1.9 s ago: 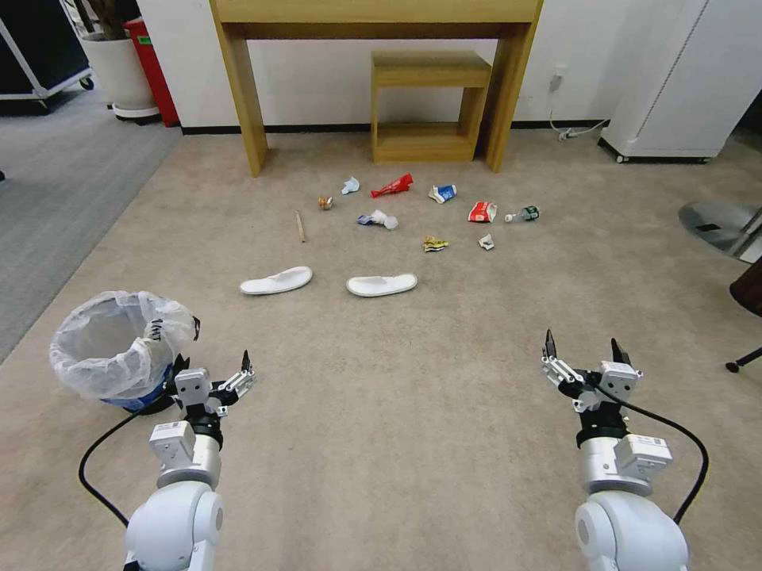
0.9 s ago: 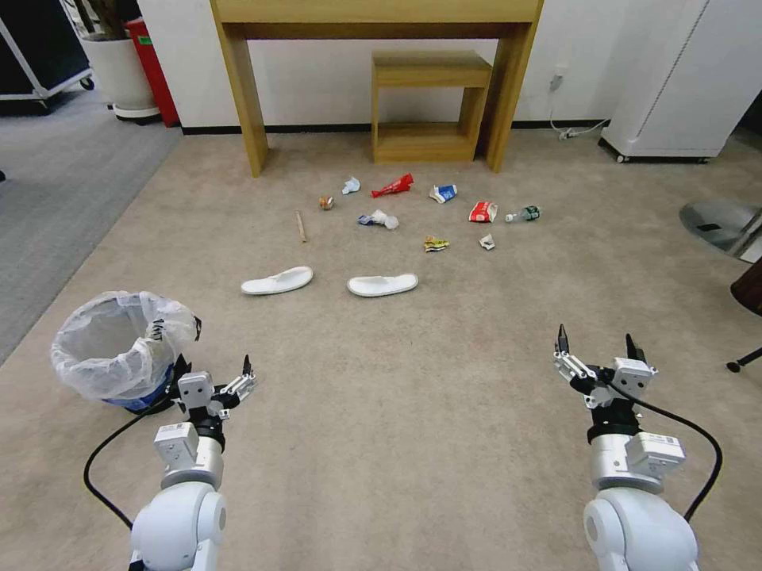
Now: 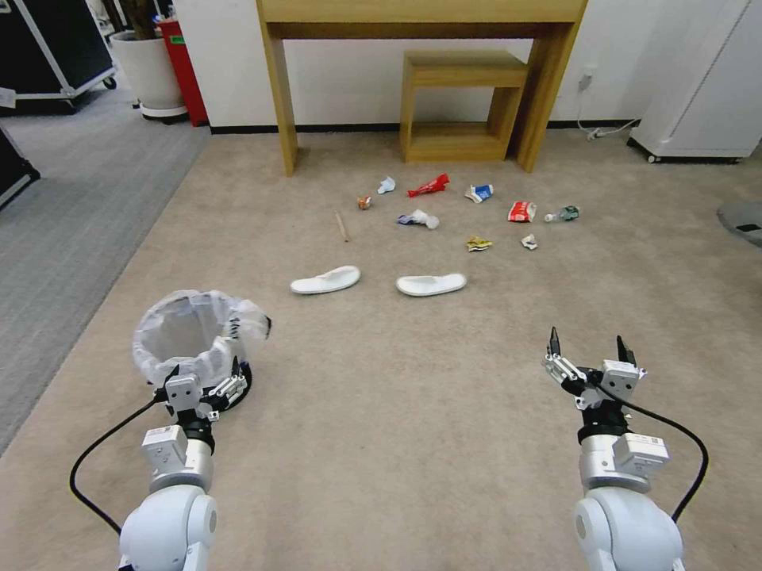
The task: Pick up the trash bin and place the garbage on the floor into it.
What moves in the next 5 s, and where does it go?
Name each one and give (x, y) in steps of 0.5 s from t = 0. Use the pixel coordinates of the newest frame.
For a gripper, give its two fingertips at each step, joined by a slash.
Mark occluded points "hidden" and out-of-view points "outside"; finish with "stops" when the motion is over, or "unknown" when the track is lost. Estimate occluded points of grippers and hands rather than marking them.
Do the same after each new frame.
trash bin with white liner: (200, 349) (255, 349) (257, 349) (258, 349) (258, 349) (258, 349) (256, 359) (251, 374) (247, 397) (241, 418) (237, 428)
white slipper: (326, 281) (362, 281) (363, 281) (364, 281) (364, 281) (364, 282) (364, 288) (364, 296) (364, 309) (363, 319) (363, 324)
robot's left gripper: (180, 370)/(237, 360) (177, 371)/(234, 361) (180, 365)/(237, 354) (172, 362)/(229, 353) (172, 363)/(228, 355) (168, 361)/(224, 352) (168, 362)/(225, 353) (168, 363)/(225, 353) (169, 363)/(226, 353) (170, 361)/(226, 352) (154, 360)/(209, 349)
robot's right gripper: (621, 340)/(555, 330) (617, 338)/(552, 329) (619, 335)/(554, 326) (619, 329)/(554, 321) stops

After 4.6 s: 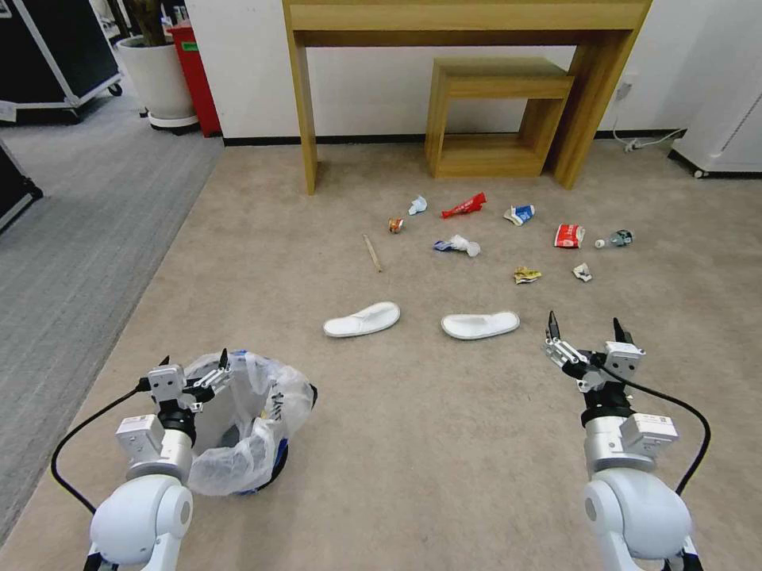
trash bin with white liner: (239, 422) (236, 429) (236, 431) (236, 431) (235, 431) (234, 433) (238, 441) (240, 435) (244, 416) (247, 417) (252, 423)
robot's left gripper: (170, 361)/(227, 352) (154, 368)/(208, 357) (157, 409)/(211, 398) (138, 426)/(191, 415) (145, 439)/(196, 428) (159, 441)/(191, 435) (178, 441)/(182, 441) (182, 428)/(182, 428) (183, 398)/(183, 398) (182, 398)/(182, 398) (189, 406)/(189, 406)
robot's right gripper: (618, 322)/(554, 314) (618, 326)/(556, 316) (621, 327)/(559, 316) (627, 330)/(565, 318) (627, 331)/(565, 318) (627, 330)/(565, 318) (629, 331)/(566, 319) (630, 334)/(567, 321) (635, 336)/(571, 323) (639, 336)/(575, 322) (642, 336)/(578, 321)

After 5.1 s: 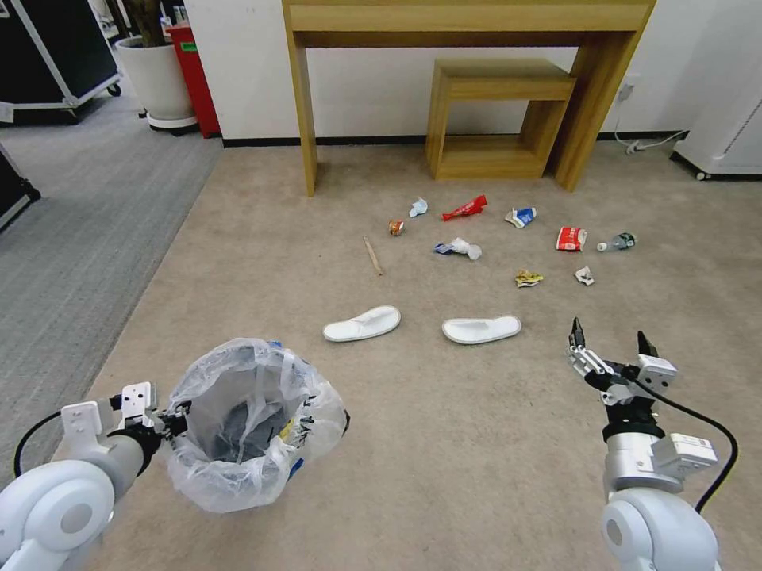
white slipper: (363, 325) (363, 325) (363, 325) (366, 325) (377, 325) (390, 325) (390, 327) (387, 356) (387, 381) (387, 405) (388, 430)
robot's right gripper: (643, 335)/(579, 320) (647, 335)/(583, 320) (654, 336)/(590, 319) (661, 335)/(595, 317) stops

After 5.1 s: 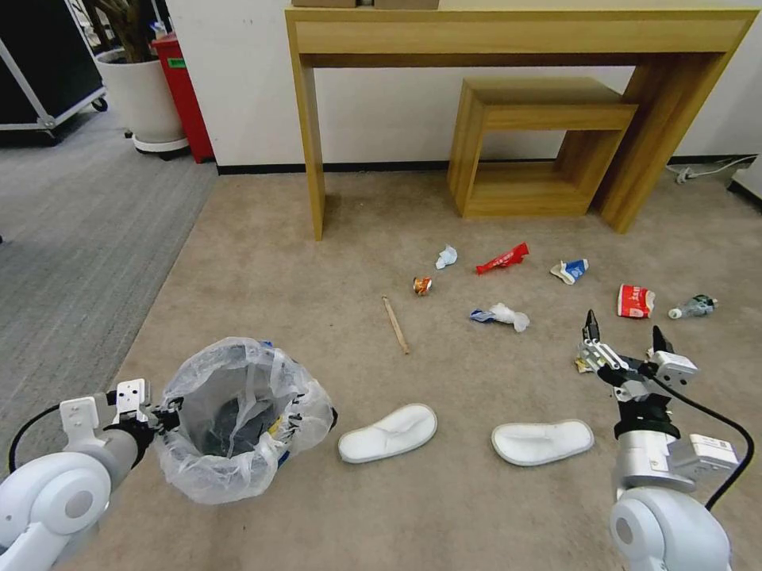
robot's left gripper: (181, 402)/(181, 402) (181, 402)/(181, 402) (182, 405)/(182, 405) (180, 410)/(181, 410) (180, 414)/(180, 414) (176, 416)/(176, 416) (175, 419)/(175, 419) (175, 417)/(175, 417) (180, 415)/(180, 415) stops
robot's right gripper: (659, 330)/(594, 313) (652, 335)/(588, 319) (621, 355)/(570, 331) (524, 414)/(496, 375) (469, 441)/(441, 404) (443, 440)/(415, 407) (424, 438)/(397, 407) (413, 441)/(388, 413) (404, 440)/(393, 430) (411, 438)/(404, 432) (432, 422)/(431, 422)

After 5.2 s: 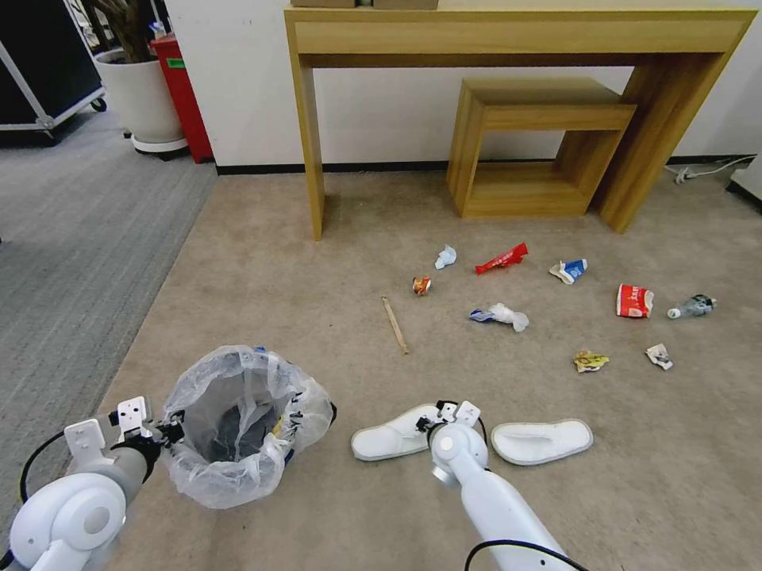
white slipper: (401, 433) (401, 433) (400, 434) (404, 431) (417, 371) (405, 288) (347, 260) (286, 287) (223, 324) (206, 350) (208, 379)
robot's right gripper: (425, 427)/(421, 424) (425, 438)/(403, 422) (414, 435)/(406, 429) (413, 433)/(413, 433) (436, 374)/(436, 374) (422, 280)/(422, 280) (352, 254)/(352, 254) (307, 288)/(307, 288) (242, 322)/(242, 323) (226, 345)/(226, 345) (212, 367)/(208, 377)

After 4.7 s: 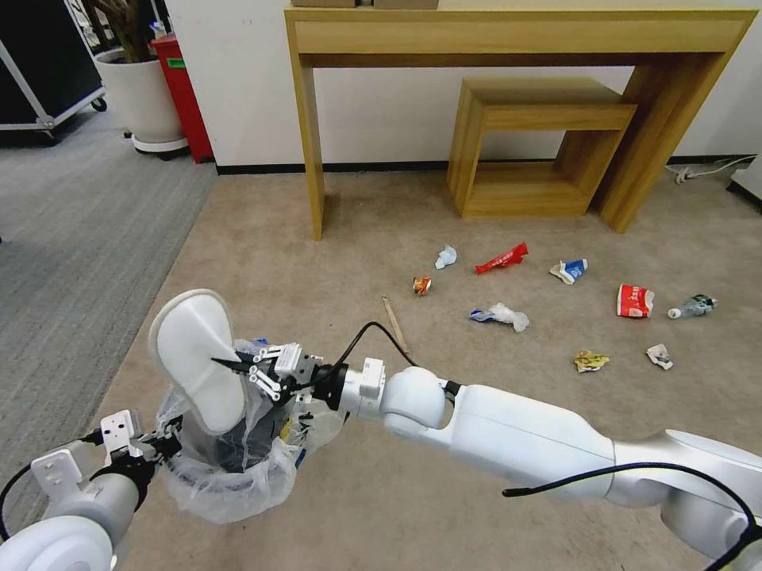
trash bin with white liner: (246, 429) (245, 432) (243, 435) (243, 437) (244, 440) (243, 444) (243, 448) (242, 451) (238, 452) (233, 453) (229, 451)
white slipper: (200, 360) (214, 392) (227, 423) (230, 431) (231, 433) (230, 436) (229, 441) (228, 444) (224, 445) (218, 446) (213, 444)
robot's left gripper: (180, 419)/(180, 419) (177, 423)/(178, 423) (175, 427)/(175, 427) (174, 429)/(174, 429) (175, 429)/(175, 429) (177, 436)/(177, 436) (176, 435)/(176, 435) (174, 439)/(175, 439) (172, 439)/(172, 439) (164, 444)/(164, 444) (159, 442)/(159, 442)
robot's right gripper: (216, 357)/(216, 358) (224, 363)/(214, 388) (306, 273)/(266, 307) (473, 254)/(429, 253) (558, 282)/(513, 269) (575, 322)/(528, 308) (579, 326)/(531, 312) stops

